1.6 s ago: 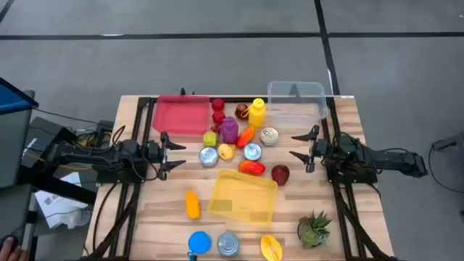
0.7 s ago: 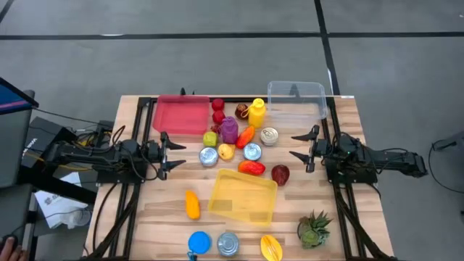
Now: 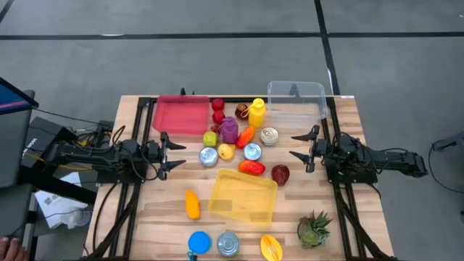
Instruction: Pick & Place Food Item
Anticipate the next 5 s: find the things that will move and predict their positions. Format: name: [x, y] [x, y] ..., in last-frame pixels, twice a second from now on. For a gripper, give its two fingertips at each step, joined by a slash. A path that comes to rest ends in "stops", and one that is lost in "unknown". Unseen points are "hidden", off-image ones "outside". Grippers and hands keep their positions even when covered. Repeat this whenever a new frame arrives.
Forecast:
robot's right gripper: [289, 151]/[291, 138] [289, 151]/[291, 138] [289, 151]/[291, 138] [289, 151]/[291, 138] [289, 151]/[291, 138] [289, 151]/[291, 138] [290, 149]/[291, 137] [290, 149]/[291, 138] [281, 155]/[283, 142] [277, 167]/[279, 153] [256, 172]/[257, 157]

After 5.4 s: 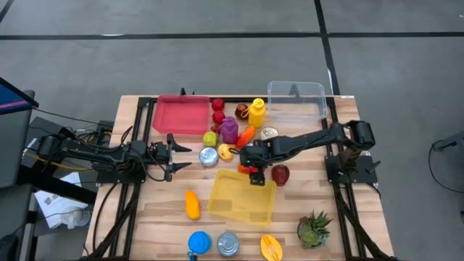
red-orange mango: [252, 167] [251, 169] [251, 170] [250, 171] [248, 171] [246, 169] [246, 170] [245, 171] [245, 174] stops
robot's right gripper: [251, 175]/[253, 160] [252, 174]/[254, 160] [252, 172]/[253, 164] [251, 174]/[251, 166] [248, 173]/[248, 165] [248, 167]/[248, 156] [248, 171]/[248, 160] [247, 171]/[247, 164] [248, 171]/[248, 168] [241, 170]/[241, 170] [243, 175]/[243, 170]

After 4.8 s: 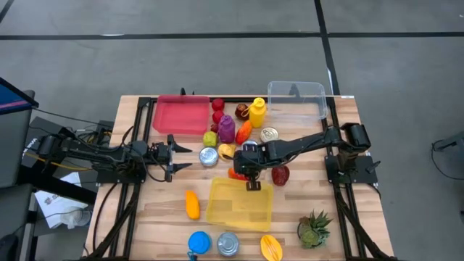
red-orange mango: [241, 174] [241, 174] [245, 175] [245, 174] [228, 177] [209, 179] [202, 177] [229, 162] [254, 140] [269, 116] [279, 101]
robot's right gripper: [243, 172]/[243, 171] [241, 178]/[243, 165] [241, 183]/[243, 169] [242, 177]/[242, 167] [229, 180]/[229, 169] [199, 187]/[198, 175] [198, 185]/[196, 172] [224, 168]/[225, 156] [250, 140]/[256, 130] [262, 111]/[271, 106] [274, 97]/[284, 94]

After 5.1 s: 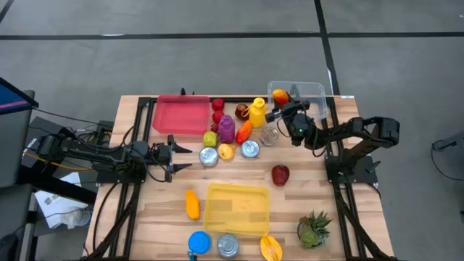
red-orange mango: [281, 99] [281, 96] [286, 96] [299, 102] [296, 107] [293, 108] [287, 109] [282, 110] [279, 110] stops
robot's right gripper: [275, 96]/[284, 93] [275, 95]/[284, 91] [281, 97]/[289, 92] [292, 103]/[300, 98] [288, 107]/[295, 103] [284, 110]/[292, 105] [279, 109]/[288, 101] [275, 105]/[285, 97] [253, 84]/[263, 71] [248, 125]/[253, 106] [251, 156]/[255, 139]

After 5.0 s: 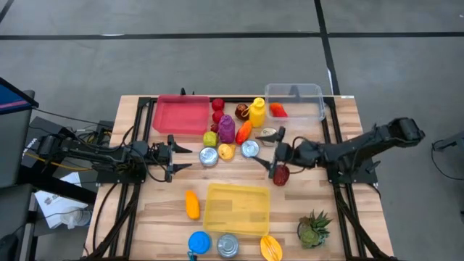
dark red apple: [281, 175] [281, 175] [281, 175] [281, 175] hidden hidden hidden hidden hidden [269, 173] [269, 173]
robot's right gripper: [251, 156]/[255, 139] [257, 167]/[264, 154] [269, 168]/[280, 159] [277, 174]/[289, 167] [276, 177]/[288, 171] [269, 178]/[280, 170] [272, 176]/[275, 173] [271, 170]/[272, 170] [267, 169]/[267, 168] [265, 174]/[275, 165] [265, 172]/[279, 164]

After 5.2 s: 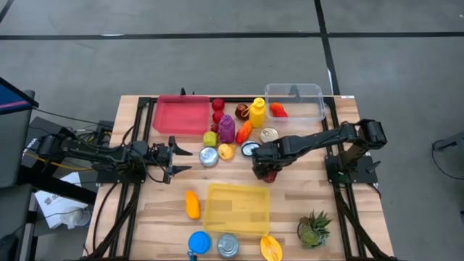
dark red apple: [269, 173] [268, 174] [256, 168] [245, 163] [244, 165] [246, 168] [254, 157] [265, 137] [271, 124] [278, 110] [283, 99]
robot's right gripper: [262, 172]/[277, 165] [258, 175]/[271, 168] [259, 171]/[268, 165] [239, 166]/[246, 155] [226, 166]/[231, 152] [238, 173]/[240, 159] [251, 167]/[254, 153] [261, 131]/[270, 124] [276, 102]/[288, 99] [275, 95]/[287, 92] [278, 99]/[289, 94]

